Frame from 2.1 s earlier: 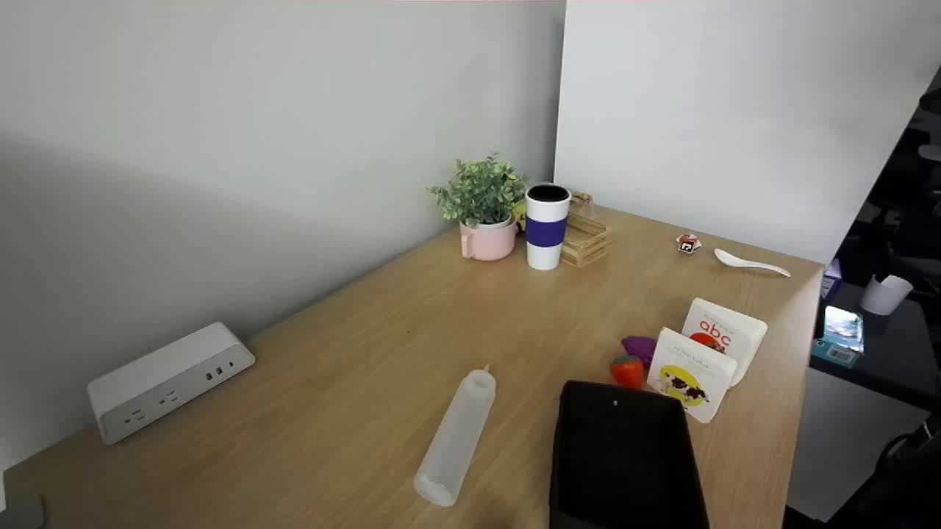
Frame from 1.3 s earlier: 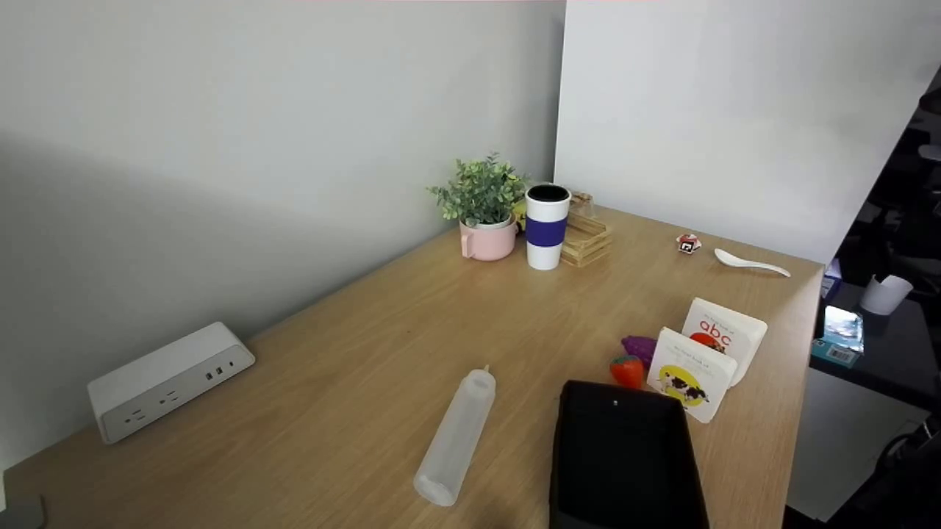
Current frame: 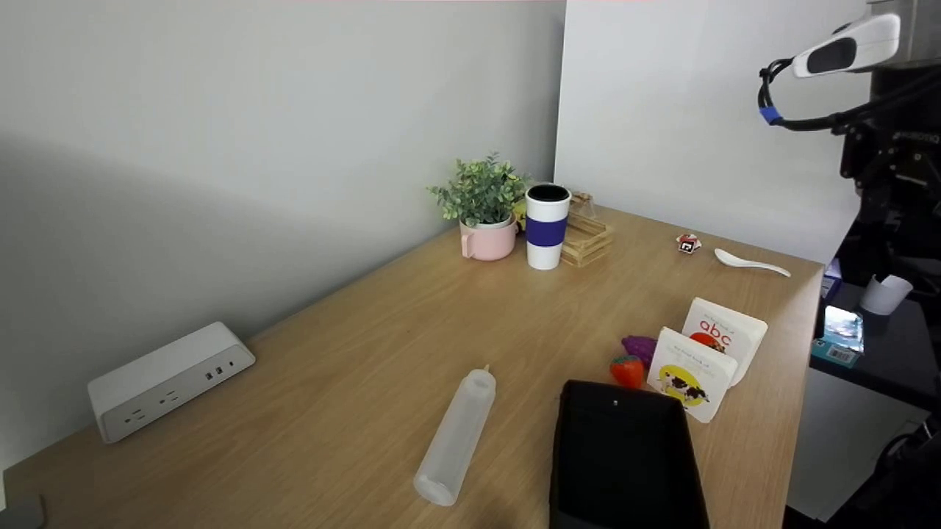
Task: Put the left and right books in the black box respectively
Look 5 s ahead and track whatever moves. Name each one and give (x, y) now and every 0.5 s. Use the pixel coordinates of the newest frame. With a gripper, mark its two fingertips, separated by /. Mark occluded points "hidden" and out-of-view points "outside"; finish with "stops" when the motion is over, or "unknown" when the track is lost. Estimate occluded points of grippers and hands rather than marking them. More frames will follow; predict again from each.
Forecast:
gripper: (874, 219)/outside (835, 244)/(878, 267) (782, 292)/(790, 300) (781, 297)/(789, 307) (770, 333)/(756, 360) (750, 332)/(721, 369) (730, 343)/(700, 380) (726, 349)/(695, 385) (722, 367)/(701, 391) (710, 376)/(706, 381) (721, 363)/(717, 369)

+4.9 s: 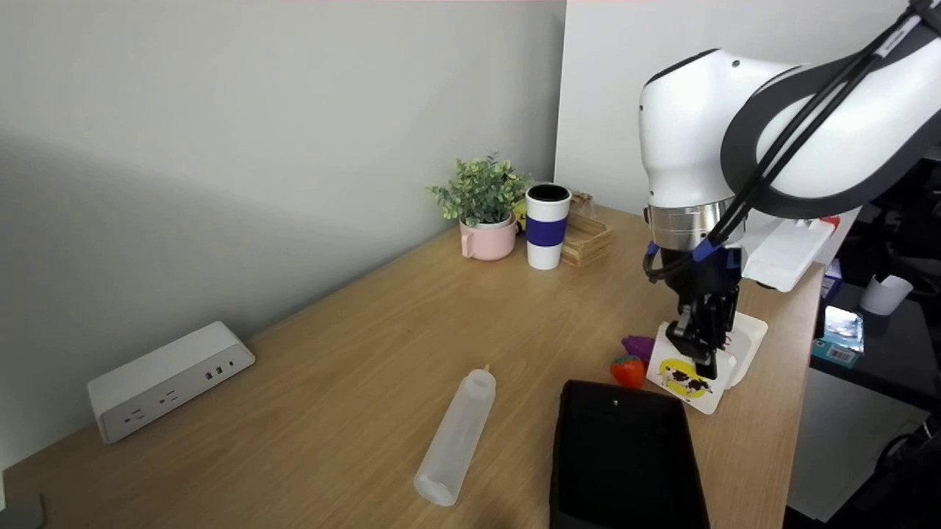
cow board book: (691, 367) (731, 357) (745, 354) (745, 354) (721, 350) (667, 361) (625, 397) (612, 409) (609, 422) (613, 429) (613, 429)
gripper: (712, 369)/(708, 375) (754, 349)/(753, 357) (772, 340)/(777, 349) (771, 340)/(778, 350) (755, 339)/(760, 349) (685, 347)/(689, 357) (644, 388)/(646, 398) (628, 403)/(630, 413) (620, 389)/(627, 420) (607, 366)/(620, 426) (595, 335)/(596, 394)

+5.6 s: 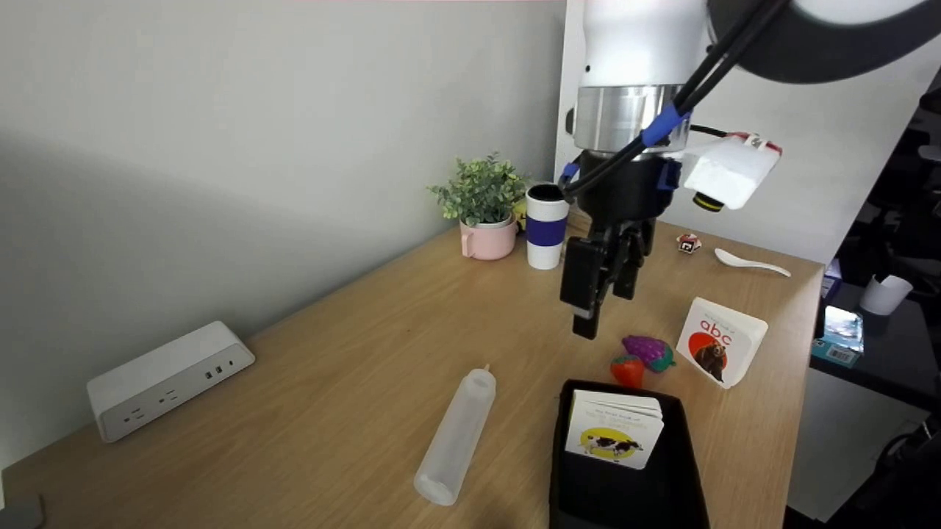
gripper: (618, 297)/(585, 333) (634, 293)/(602, 326) (628, 301)/(595, 339) (641, 283)/(596, 309) (675, 275)/(623, 295) (735, 281)/(683, 303) (778, 276)/(734, 306) (741, 292)/(698, 313) (719, 312)/(675, 331) stops

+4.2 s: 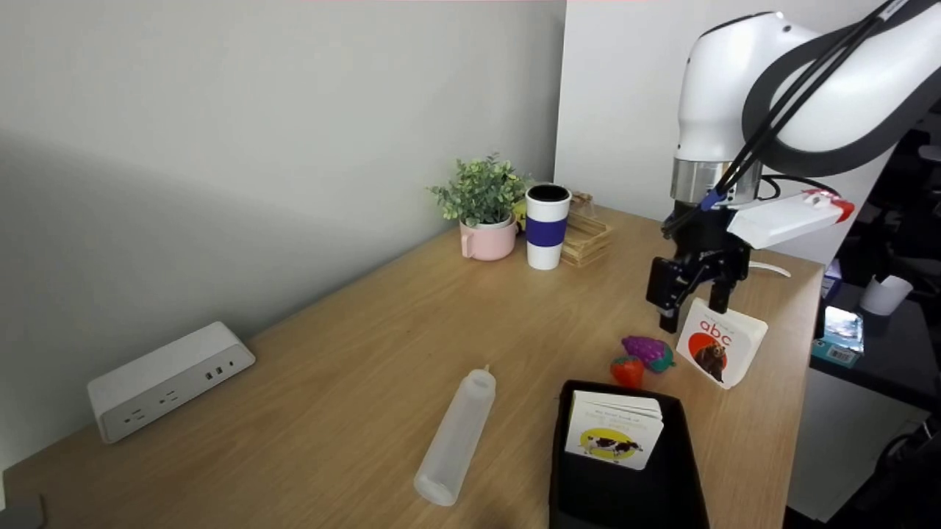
abc bear board book: (722, 342) (722, 342) (722, 342) (722, 342) (722, 342) (722, 342) (722, 341) (725, 338) (730, 327) (738, 314) (745, 314)
gripper: (715, 311)/(671, 330) (715, 311)/(671, 330) (716, 311)/(670, 329) (718, 306)/(671, 323) (728, 304)/(681, 319) (748, 310)/(704, 330) (756, 313)/(717, 333) (748, 324)/(731, 333) (745, 323)/(739, 326) (756, 301)/(750, 305) (756, 301)/(749, 304)

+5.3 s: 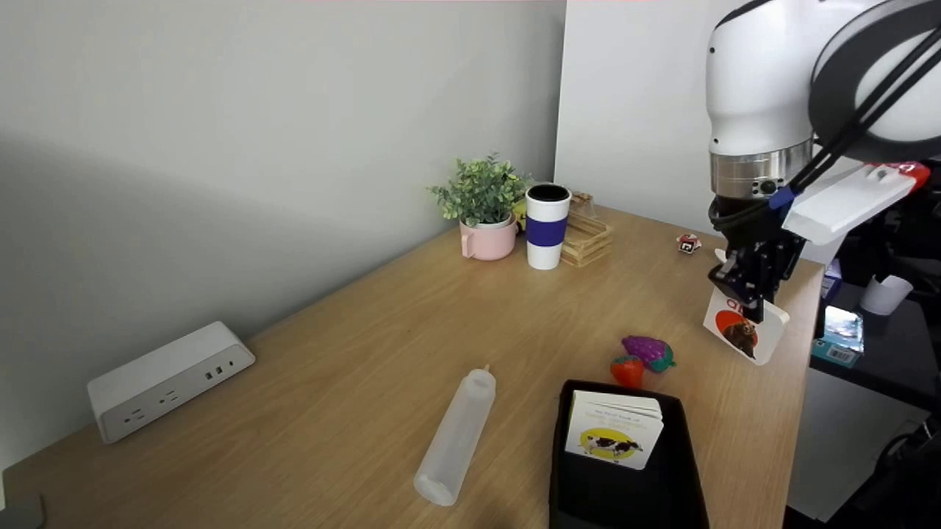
cow board book: (613, 429) (613, 429) (613, 429) (613, 429) (613, 429) (613, 429) (613, 429) (612, 433) (609, 443) (613, 448) (619, 453)
abc bear board book: (745, 325) (792, 345) (807, 352) (820, 357) (796, 356) (771, 363) (752, 385) (721, 405) (679, 422) (675, 439) (677, 455)
gripper: (760, 313)/(753, 317) (808, 336)/(803, 344) (827, 333)/(826, 343) (835, 338)/(840, 347) (824, 337)/(829, 346) (788, 338)/(795, 347) (771, 359)/(780, 368) (733, 378)/(743, 388) (688, 397)/(697, 408) (666, 410)/(675, 420) (680, 433)/(689, 444)

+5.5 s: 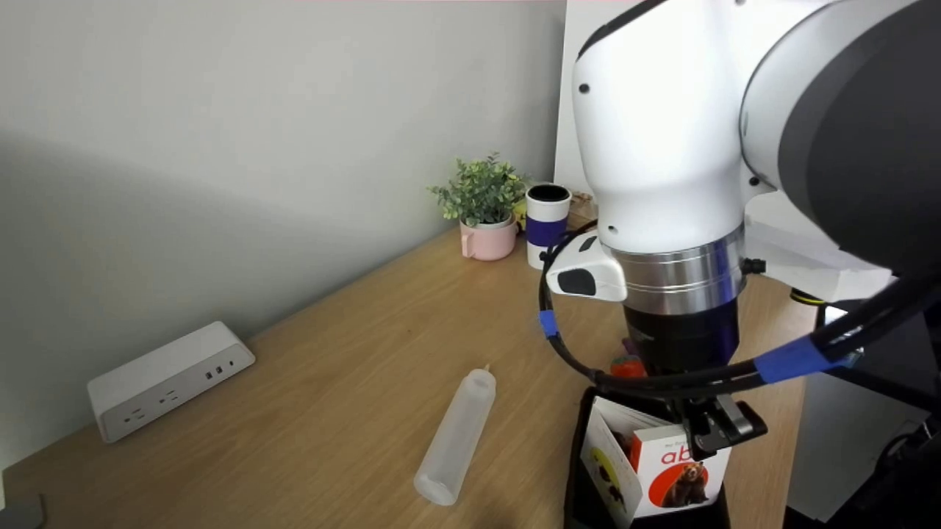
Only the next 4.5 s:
abc bear board book: (679, 470) (676, 475) (674, 475) (673, 466) (678, 455) (693, 437) (712, 415) (731, 394) (708, 384) (674, 377)
gripper: (689, 439)/(698, 451) (685, 443)/(695, 454) (682, 442)/(692, 452) (676, 435)/(685, 445) (682, 426)/(691, 436) (707, 410)/(718, 421) (732, 386)/(742, 398) (749, 369)/(756, 381) (744, 366)/(750, 377) (693, 360)/(697, 370)

